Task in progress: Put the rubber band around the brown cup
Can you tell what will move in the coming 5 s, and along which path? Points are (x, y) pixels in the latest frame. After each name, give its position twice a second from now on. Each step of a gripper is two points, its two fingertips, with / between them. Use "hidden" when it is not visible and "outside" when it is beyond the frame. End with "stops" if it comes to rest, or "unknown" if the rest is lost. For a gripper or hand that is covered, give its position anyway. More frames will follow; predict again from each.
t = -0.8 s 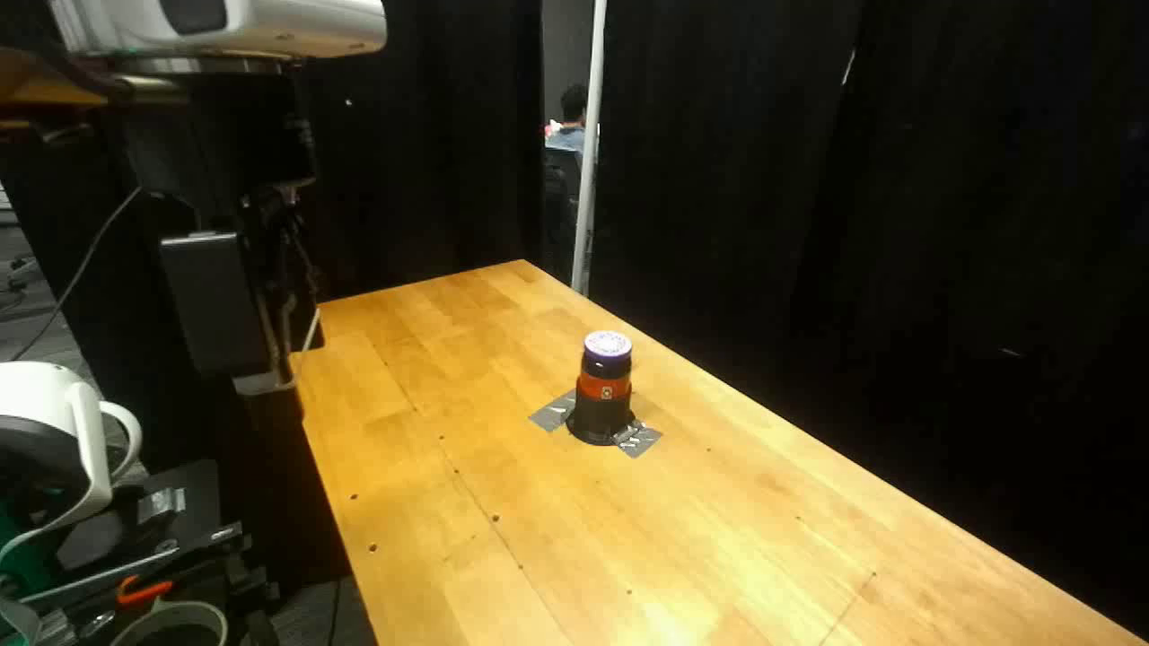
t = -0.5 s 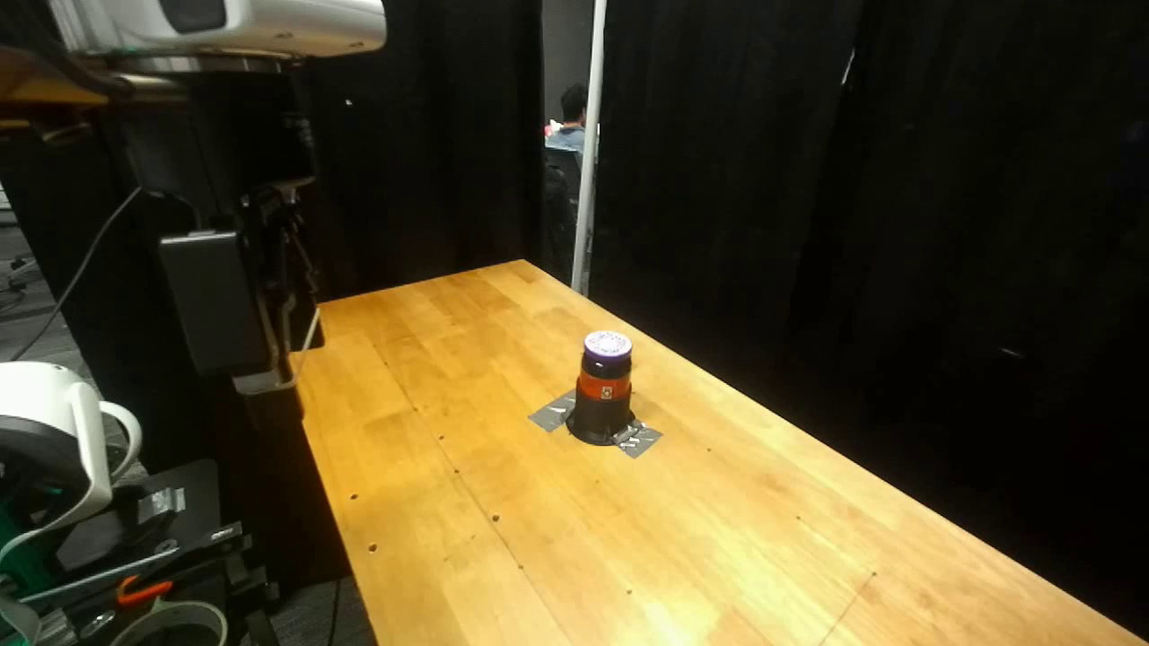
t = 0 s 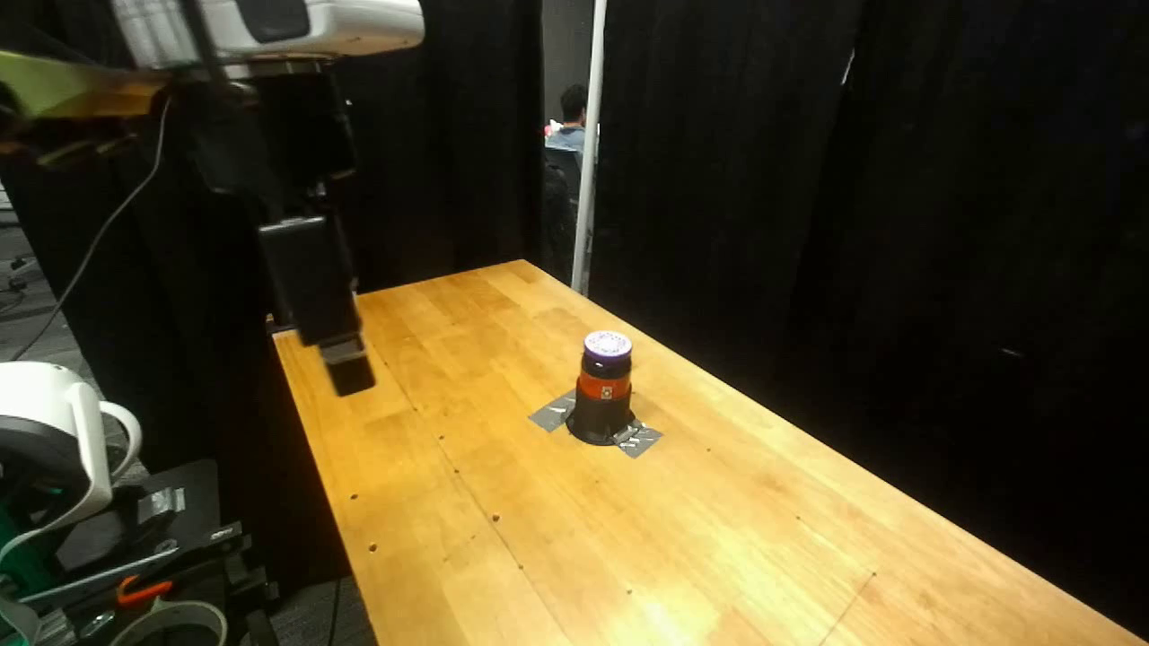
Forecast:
rubber band: (341, 337) (510, 336) (560, 328) (602, 320) (622, 321) (625, 332) (626, 341) (622, 344) (619, 347) (614, 352) (603, 362)
gripper: (363, 388)/(354, 333) (544, 370)/(486, 332) (621, 362)/(560, 328) (640, 346)/(587, 315) (654, 345)/(603, 317) (654, 361)/(605, 335) (648, 369)/(599, 342) (636, 373)/(586, 347) (636, 377)/(586, 352) (640, 379)/(589, 355) (626, 386)/(574, 361)

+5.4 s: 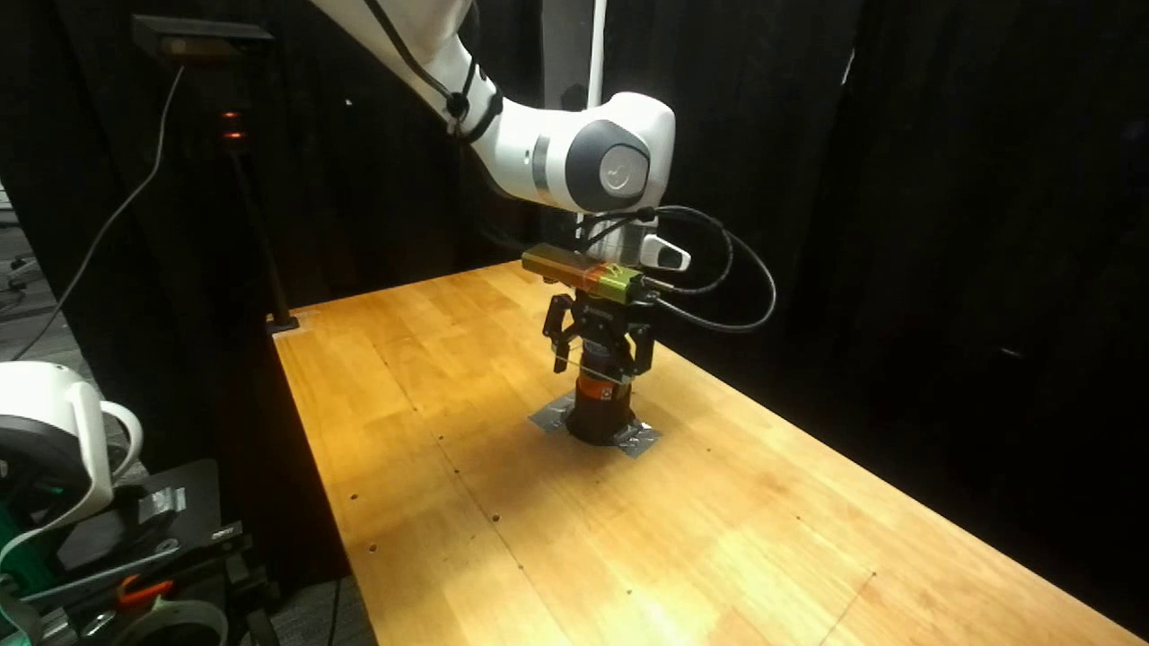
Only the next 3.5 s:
gripper: (615, 398)/(561, 373) (617, 399)/(562, 381) (598, 405)/(564, 393) (598, 392)/(589, 389) (584, 375)/(574, 372) (587, 374)/(576, 370) (604, 347)/(594, 344) (619, 369)/(585, 359)

